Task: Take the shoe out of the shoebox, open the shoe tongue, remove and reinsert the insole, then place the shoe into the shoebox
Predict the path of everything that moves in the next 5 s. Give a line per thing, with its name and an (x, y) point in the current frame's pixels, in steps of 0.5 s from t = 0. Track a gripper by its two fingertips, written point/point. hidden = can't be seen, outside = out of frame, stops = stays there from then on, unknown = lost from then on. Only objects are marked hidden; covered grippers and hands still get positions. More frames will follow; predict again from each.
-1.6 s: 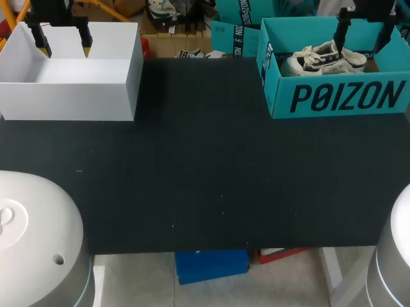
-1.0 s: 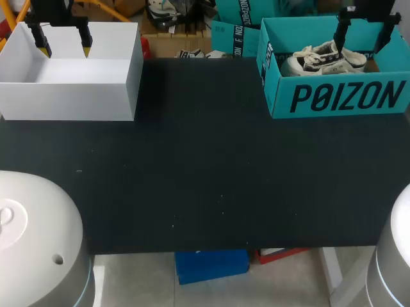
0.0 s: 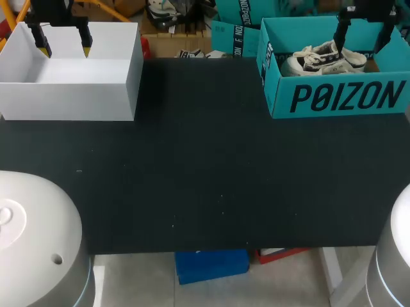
robot's right gripper: (340, 50)/(372, 49) (340, 50)/(372, 48) (348, 49)/(373, 39) (356, 47)/(369, 28) (365, 49)/(362, 27) (364, 51)/(357, 31) (355, 59)/(348, 42) (349, 68)/(343, 56) (348, 67)/(343, 58) (348, 73)/(343, 65) (347, 74)/(342, 68)

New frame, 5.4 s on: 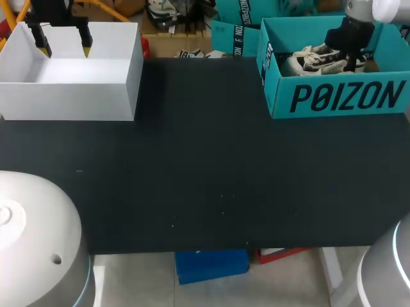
black and white canvas sneaker: (325, 72) (325, 72) (336, 65) (348, 58) (354, 40) (330, 49) (301, 65) (252, 105) (220, 133) (206, 151) (200, 163)
robot's right gripper: (342, 77)/(338, 72) (339, 77)/(338, 77) (349, 63)/(348, 62) (355, 44)/(355, 43) (362, 22)/(361, 22) (338, 17)/(337, 17) (308, 46)/(308, 45) (257, 92)/(257, 91) (226, 120)/(226, 119) (213, 140)/(213, 139) (207, 151)/(207, 150)

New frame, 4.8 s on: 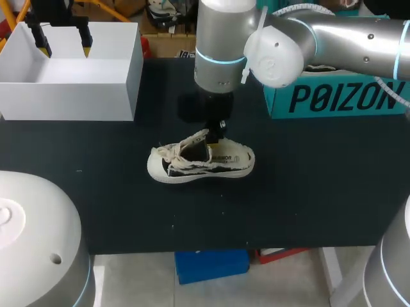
black and white canvas sneaker: (201, 161) (199, 166) (197, 171) stops
robot's right gripper: (209, 148)/(209, 147) (206, 157)/(205, 156) (206, 160)/(206, 158) (216, 156)/(211, 137) (226, 155)/(222, 130) (233, 157)/(228, 130) (233, 157)/(228, 130) (237, 167)/(231, 139) (253, 176)/(249, 147) (254, 179)/(251, 152) (247, 186)/(244, 159)

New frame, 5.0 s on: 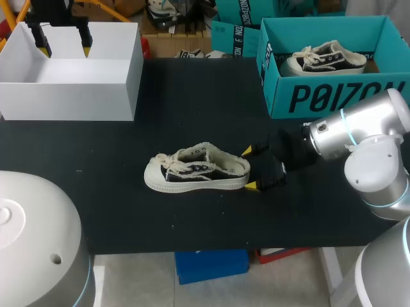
robot's left gripper: (52, 53)/(85, 53) (52, 53)/(85, 53) (52, 53)/(85, 53) (54, 54)/(88, 54) (90, 77)/(127, 78) (131, 103)/(167, 109) (166, 122)/(199, 133) (187, 139)/(218, 151) (191, 145)/(220, 159) (188, 148)/(217, 159) (197, 155)/(211, 160)
robot's right gripper: (247, 186)/(244, 159) (236, 188)/(234, 162) (233, 187)/(232, 164) stops

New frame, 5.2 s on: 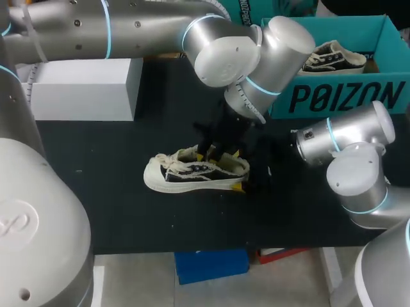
robot's left gripper: (202, 157)/(206, 159) (201, 149)/(202, 149) (183, 138)/(184, 138) (163, 142)/(163, 142) (152, 151)/(152, 151) (141, 144)/(164, 145) (135, 118)/(162, 125) (141, 89)/(157, 103) (169, 114)/(169, 118) (175, 119)/(175, 119) (175, 120)/(175, 120)

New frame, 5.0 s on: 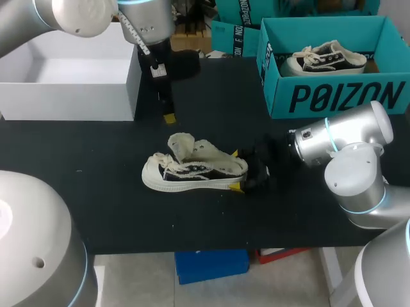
robot's left gripper: (175, 120)/(175, 120) (187, 139)/(187, 139) (200, 145)/(200, 145) (203, 157)/(203, 157) (204, 165)/(204, 165) (204, 176)/(204, 176) (206, 181)/(206, 181) (206, 178)/(206, 181) (205, 175)/(205, 178) (202, 176)/(202, 181) (199, 177)/(198, 180)

